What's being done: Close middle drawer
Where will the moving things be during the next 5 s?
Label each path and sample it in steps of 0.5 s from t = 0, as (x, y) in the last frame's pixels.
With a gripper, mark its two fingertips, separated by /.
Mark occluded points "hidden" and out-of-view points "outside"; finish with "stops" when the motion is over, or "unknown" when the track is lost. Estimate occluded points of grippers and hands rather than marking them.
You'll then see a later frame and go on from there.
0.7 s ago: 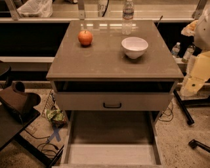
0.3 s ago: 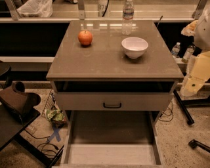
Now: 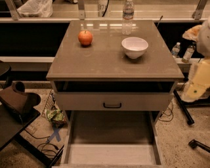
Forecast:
robot gripper: (183, 36)/(185, 99) (190, 56)/(189, 120) (193, 82)/(190, 138) (192, 114)/(190, 152) (187, 149)/(186, 159) (186, 152)/(185, 157) outside outside outside outside outside

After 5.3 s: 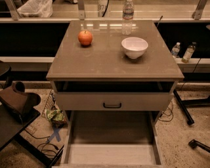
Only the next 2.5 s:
grey drawer with black handle: (112, 142) (112, 141) (112, 137) (112, 136) (112, 132) (112, 128)
robot gripper: outside outside outside (131, 167)/(131, 167) (128, 161)/(128, 162) (125, 155)/(125, 157)

